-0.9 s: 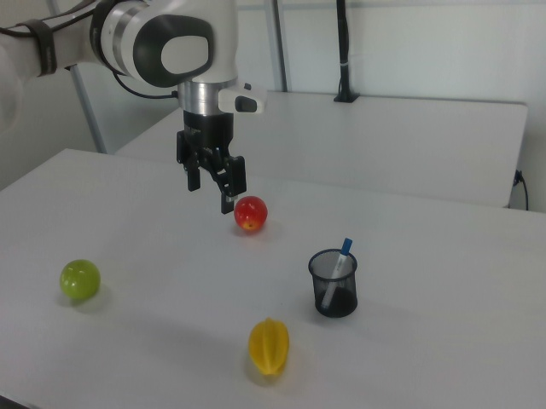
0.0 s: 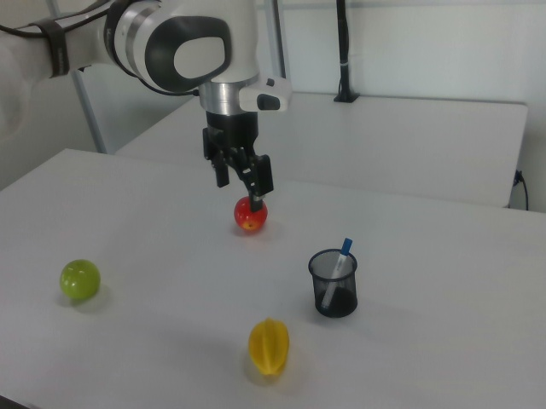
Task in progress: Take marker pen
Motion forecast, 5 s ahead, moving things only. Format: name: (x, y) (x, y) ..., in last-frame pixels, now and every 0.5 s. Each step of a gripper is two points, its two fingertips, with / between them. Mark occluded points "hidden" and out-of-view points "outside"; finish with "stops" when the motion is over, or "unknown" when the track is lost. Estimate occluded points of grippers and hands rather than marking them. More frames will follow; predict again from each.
blue and white marker pen: (336, 274) (336, 274) (336, 274) (337, 275) (338, 277) (340, 277) (352, 264) (323, 254) (265, 247) (206, 240) (183, 269)
black mesh pen holder: (334, 283) (334, 283) (334, 283) (334, 283) (334, 283) (334, 283) (340, 289) stops
gripper: (255, 209)/(225, 187) (319, 209)/(290, 185) (346, 239)/(320, 215) (369, 244)/(340, 224) (364, 262)/(340, 247) (359, 262)/(350, 256) (368, 249)/(362, 245) (369, 209)/(363, 204) (319, 200)/(314, 194) (228, 212)/(223, 208) (205, 246)/(198, 244)

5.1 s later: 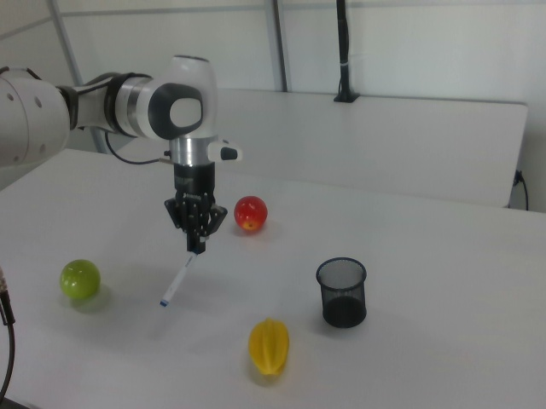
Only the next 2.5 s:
blue and white marker pen: (182, 273) (151, 305) (154, 311) (156, 317) stops
gripper: (203, 250)/(196, 248) (168, 285)/(161, 284) (174, 291)/(159, 289) (198, 270)/(164, 263) (199, 223)/(166, 208) (192, 212)/(158, 196)

